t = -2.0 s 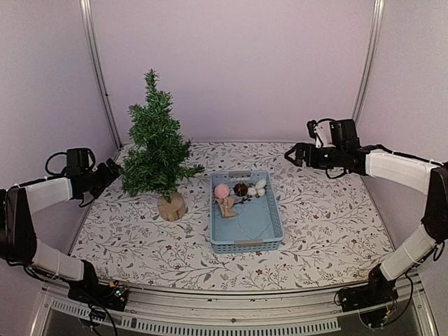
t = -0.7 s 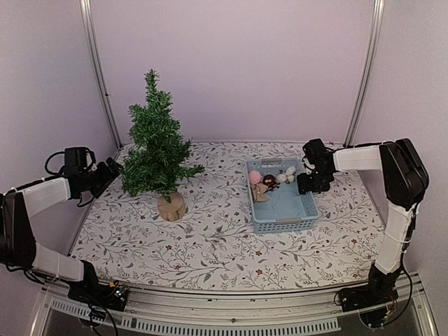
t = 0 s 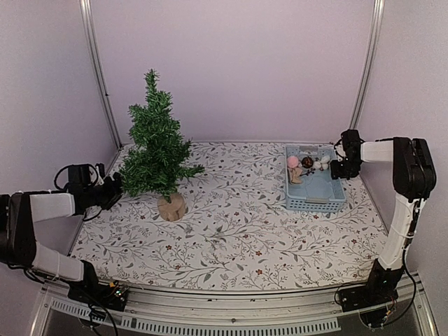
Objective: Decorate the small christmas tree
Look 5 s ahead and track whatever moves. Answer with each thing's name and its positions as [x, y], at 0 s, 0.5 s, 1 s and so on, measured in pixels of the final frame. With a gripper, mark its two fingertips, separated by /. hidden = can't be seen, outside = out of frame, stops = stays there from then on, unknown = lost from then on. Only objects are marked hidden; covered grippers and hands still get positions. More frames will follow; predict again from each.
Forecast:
light blue plastic basket: [314, 178] [316, 172] [316, 171] [316, 171] [322, 171] stops
small green christmas tree: [158, 153] [158, 153] [158, 153] [163, 152] [185, 151] [199, 154] stops
thin wire string lights: [317, 182] [318, 174] [318, 174] [318, 174] [323, 172] [325, 172] [325, 171] [325, 171] [325, 170] [324, 165] [321, 139]
robot's left gripper: [121, 195]/[132, 181] [135, 201]/[142, 192] [151, 209]/[157, 202] [161, 208]/[166, 203] [179, 203]/[183, 200] [192, 207]/[196, 204] [186, 209]/[195, 203] [173, 199]/[184, 193] [167, 198]/[179, 191] [160, 190]/[172, 183] [142, 175]/[155, 168]
robot's right gripper: [333, 175]/[345, 174] [336, 161]/[354, 157] [311, 152]/[329, 150] [271, 163]/[287, 159] [269, 182]/[284, 179] [278, 191]/[294, 187] [308, 149]/[323, 150] [317, 149]/[329, 151] [316, 154]/[319, 154] [323, 142]/[323, 142] [336, 100]/[336, 100]

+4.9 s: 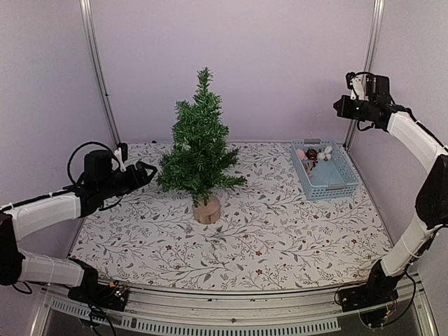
thin wire string lights: [321, 143] [320, 112] [321, 95] [309, 114] [295, 145] [288, 156] [266, 148] [245, 135] [245, 134] [255, 129] [271, 126]
robot's left gripper: [143, 177]/[156, 170] [136, 167]/[150, 161] [125, 137]/[138, 134] [168, 106]/[182, 119] [248, 118]/[262, 145] [268, 143]/[276, 159] [265, 125]/[265, 125] [237, 78]/[237, 78] [232, 71]/[232, 71] [230, 67]/[230, 67] [228, 68]/[228, 68]
robot's right gripper: [335, 105]/[335, 105] [344, 61]/[344, 61] [361, 20]/[361, 20] [342, 51]/[342, 51] [295, 121]/[295, 121] [282, 146]/[282, 146] [288, 165]/[294, 140] [306, 166]/[325, 155] [295, 175]/[314, 165] [304, 150]/[305, 150] [318, 110]/[319, 110]

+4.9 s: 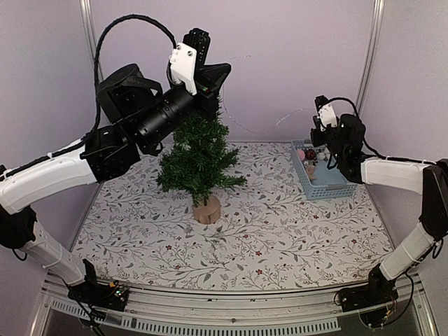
thin wire string lights: [267, 129] [282, 109] [266, 91] [239, 70] [229, 59] [224, 73] [226, 96] [230, 98] [235, 100] [237, 103] [239, 110]
robot's left gripper: [228, 67]/[228, 67] [214, 60]/[214, 60] [177, 36]/[177, 36] [145, 34]/[145, 34] [148, 39]/[148, 39] [148, 49]/[148, 49] [155, 70]/[155, 70] [185, 103]/[185, 103] [197, 128]/[197, 128] [202, 148]/[202, 148] [203, 150]/[203, 150]
robot's right gripper: [315, 118]/[315, 118] [334, 81]/[335, 81] [317, 74]/[317, 74] [297, 79]/[297, 79] [282, 68]/[282, 68] [271, 85]/[271, 85] [272, 101]/[272, 101] [270, 100]/[270, 100] [265, 108]/[265, 108] [265, 109]/[265, 109] [269, 124]/[270, 124]

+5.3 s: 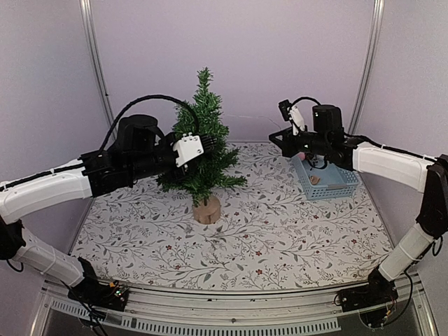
thin wire string lights: [242, 117] [238, 124] [238, 124] [238, 126] [240, 128] [245, 130] [249, 129] [252, 128] [252, 124] [250, 125] [248, 127]
robot's left gripper: [203, 151]/[203, 151] [203, 152]/[203, 152] [191, 140]/[196, 153] [178, 142]/[187, 163] [181, 176]/[190, 198] [181, 180]/[191, 202] [181, 181]/[191, 202] [180, 184]/[190, 205] [199, 200]/[207, 221] [229, 217]/[236, 232] [249, 211]/[257, 223]
robot's right gripper: [270, 138]/[270, 137] [259, 156]/[260, 156] [258, 155]/[258, 155] [256, 155]/[257, 155] [253, 165]/[262, 158] [256, 167]/[268, 159] [265, 172]/[274, 165] [272, 176]/[273, 175] [273, 165]/[273, 165] [265, 163]/[265, 163] [257, 172]/[257, 172]

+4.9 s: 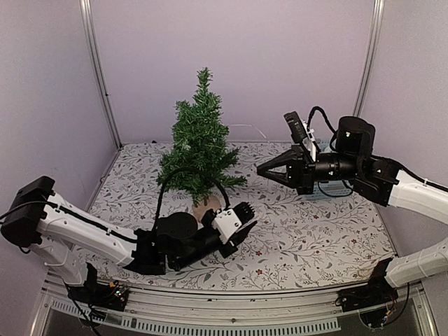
thin wire string lights: [248, 127] [248, 127] [248, 125] [248, 125] [249, 125] [249, 125] [249, 125] [249, 129] [229, 145] [204, 152] [184, 152]
robot's left gripper: [247, 210]/[255, 222] [250, 206]/[258, 219] [255, 212]/[260, 222] [260, 220]/[263, 226] [257, 214]/[261, 223] [252, 214]/[257, 223] [258, 211]/[261, 216] [241, 206]/[241, 206] [177, 196]/[177, 196] [136, 185]/[136, 185] [127, 153]/[127, 153]
robot's right gripper: [258, 172]/[258, 171] [255, 172]/[255, 172] [255, 170]/[255, 170] [255, 168]/[255, 168] [255, 169]/[255, 168] [255, 168]/[255, 168] [254, 170]/[254, 170] [254, 169]/[253, 166] [246, 182]/[242, 165] [244, 182]/[243, 162] [244, 178]/[246, 160]

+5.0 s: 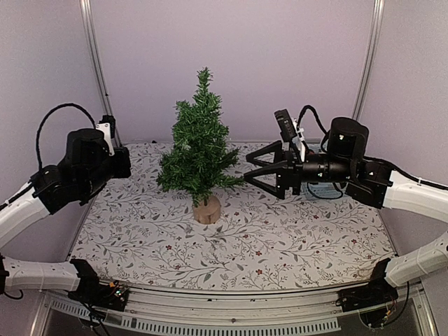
thin wire string lights: [183, 152] [181, 142] [188, 138] [192, 139] [197, 139] [201, 139] [207, 139] [210, 139] stops
robot's left gripper: [127, 153]/[127, 153] [132, 123]/[132, 123] [150, 110]/[150, 110] [168, 112]/[168, 112] [183, 110]/[183, 110] [198, 111]/[198, 111] [209, 119]/[209, 119] [209, 120]/[209, 120] [203, 117]/[211, 122] [191, 109]/[204, 116] [186, 114]/[200, 121]
robot's right gripper: [245, 178]/[246, 160] [276, 138]/[281, 130] [265, 112]/[268, 111] [243, 110]/[243, 109] [220, 133]/[220, 132] [215, 136]/[215, 133] [214, 137]/[214, 136] [216, 139]/[216, 139] [222, 135]/[222, 135] [231, 128]/[231, 128] [232, 130]/[232, 129]

